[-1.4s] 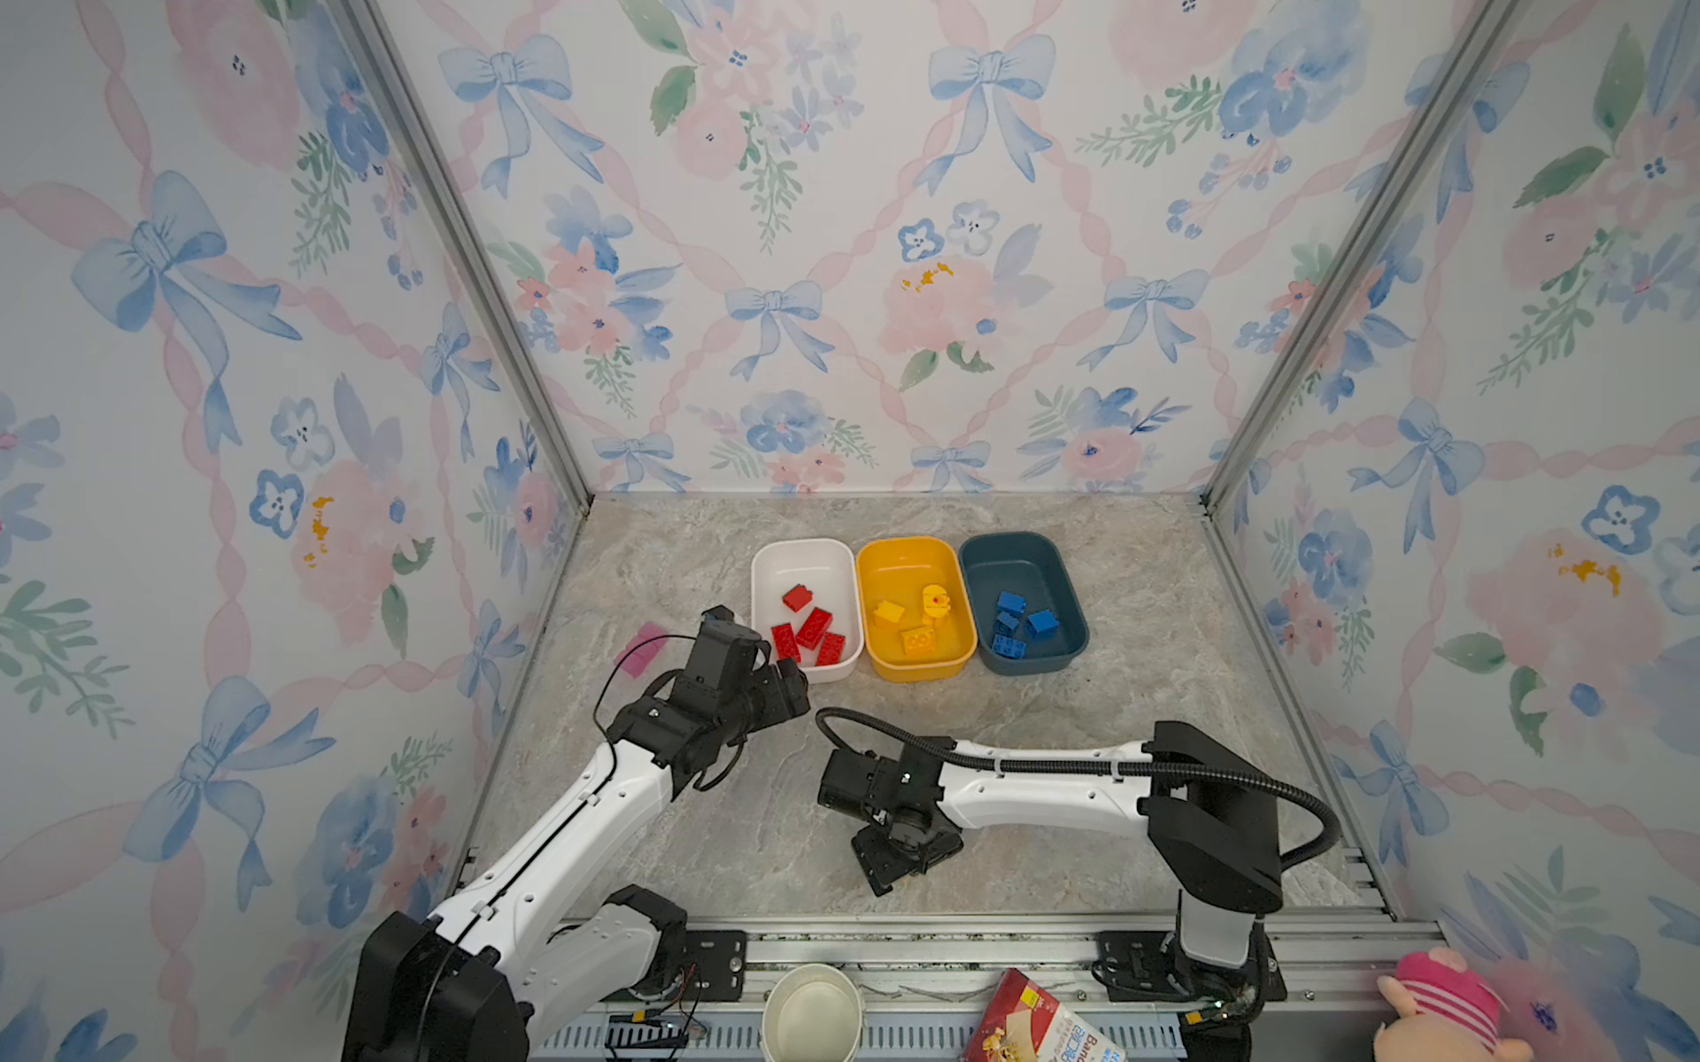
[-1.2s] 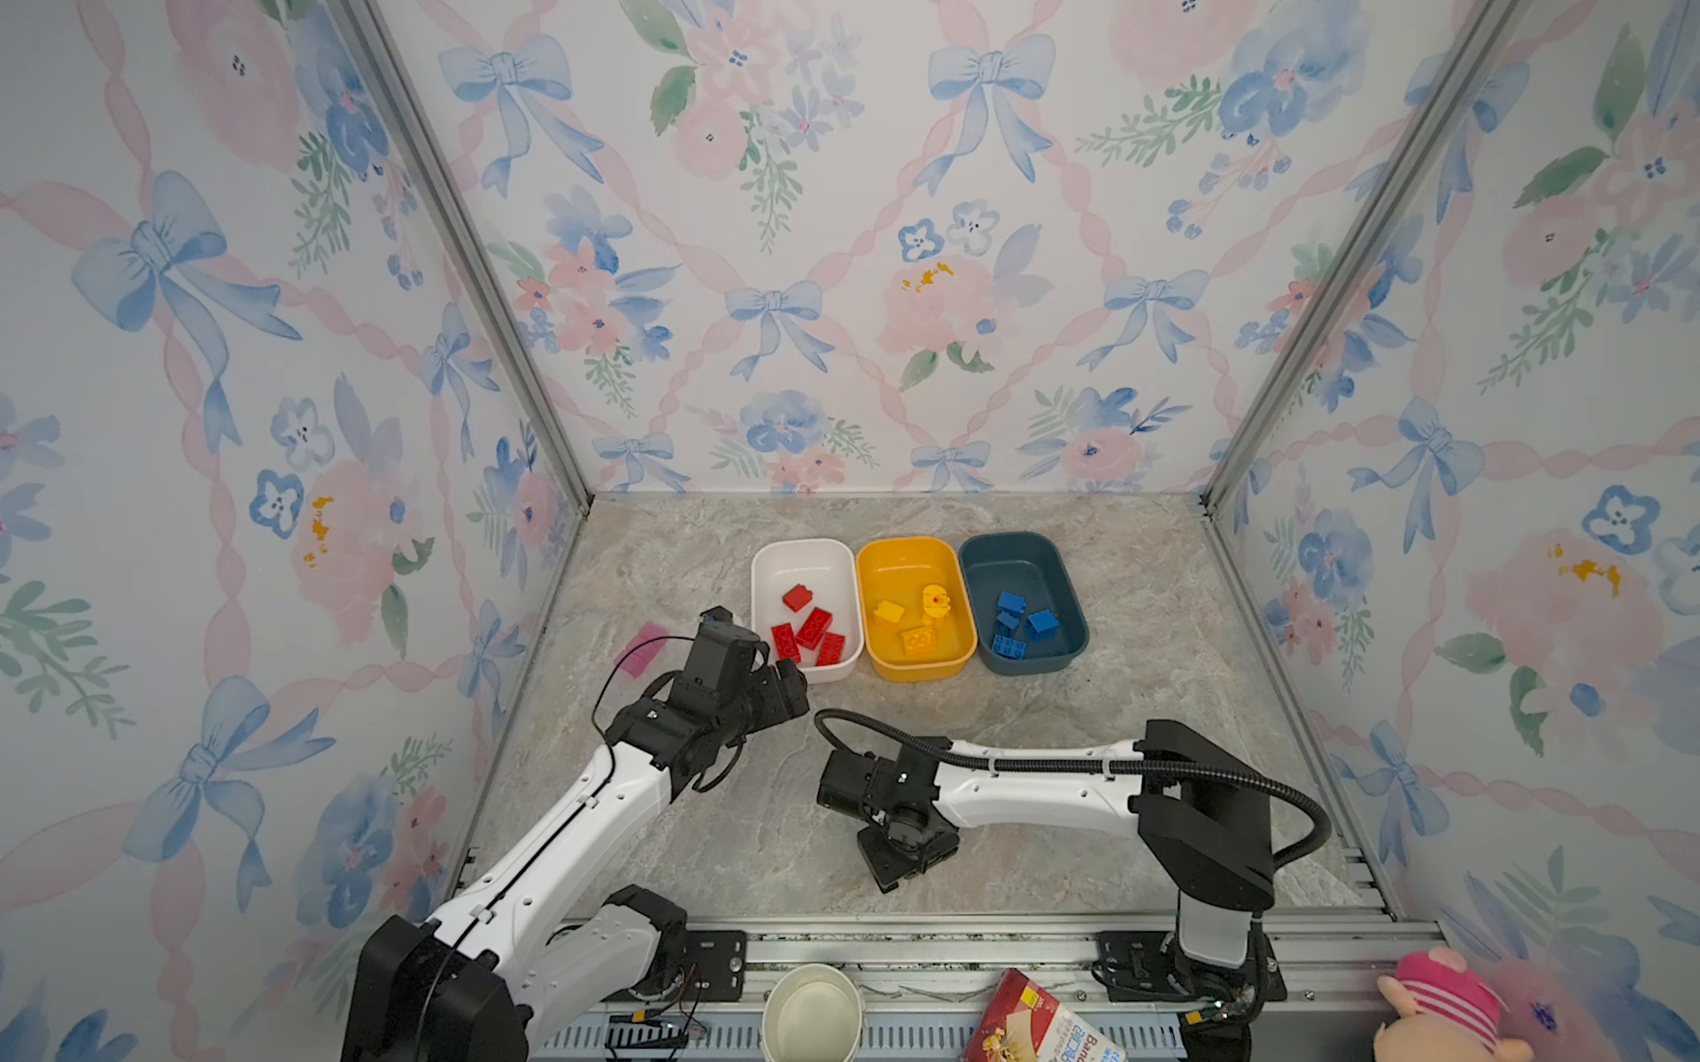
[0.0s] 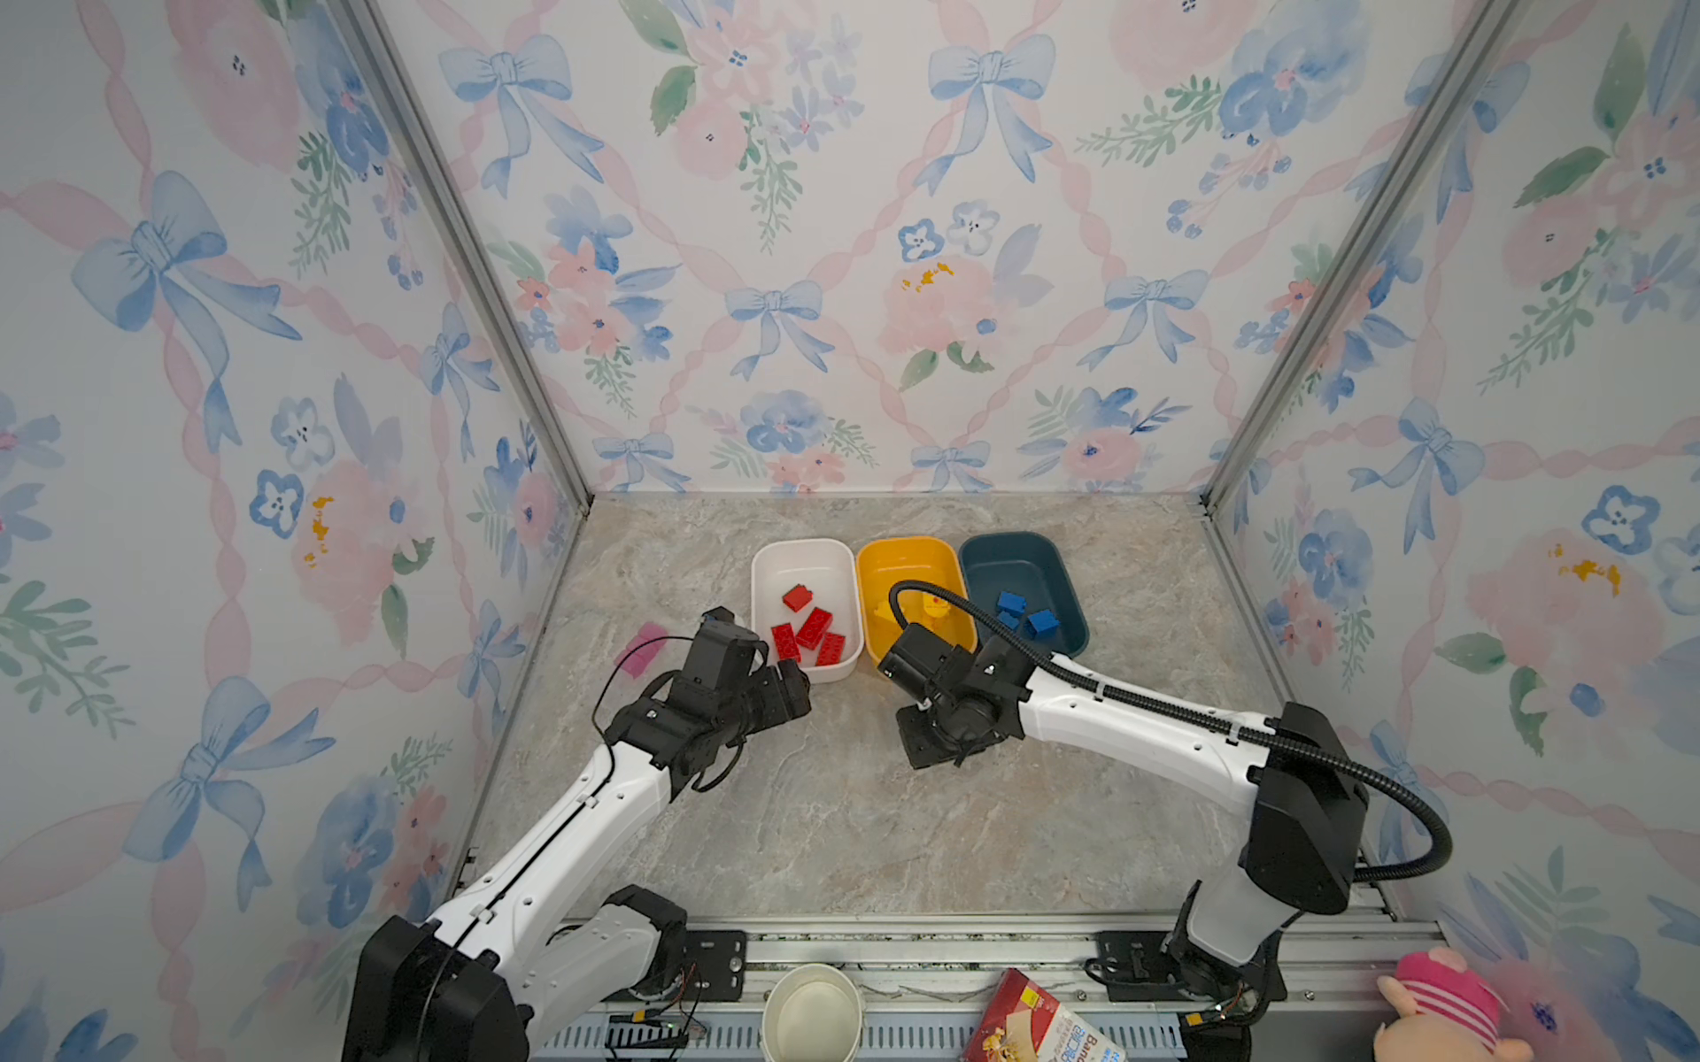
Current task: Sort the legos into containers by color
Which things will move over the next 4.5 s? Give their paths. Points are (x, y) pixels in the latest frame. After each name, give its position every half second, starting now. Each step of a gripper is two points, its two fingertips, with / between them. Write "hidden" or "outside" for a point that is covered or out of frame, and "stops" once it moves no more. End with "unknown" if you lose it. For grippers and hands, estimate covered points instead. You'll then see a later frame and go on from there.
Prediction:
robot's left gripper: (748, 704)/(806, 682) (756, 706)/(815, 686) (762, 709)/(821, 689) (762, 707)/(822, 687) (753, 698)/(817, 679) (732, 667)/(800, 653) (697, 641)/(767, 630) (654, 635)/(725, 623) (642, 646)/(712, 636) (645, 648)/(714, 638)
robot's right gripper: (911, 747)/(940, 740) (915, 634)/(944, 631) (890, 588)/(916, 586) (888, 584)/(917, 582) (888, 589)/(931, 586) (919, 593)/(980, 588) (1007, 615)/(1073, 611) (1105, 640)/(1175, 647) (1096, 642)/(1162, 643) (1087, 639)/(1151, 639)

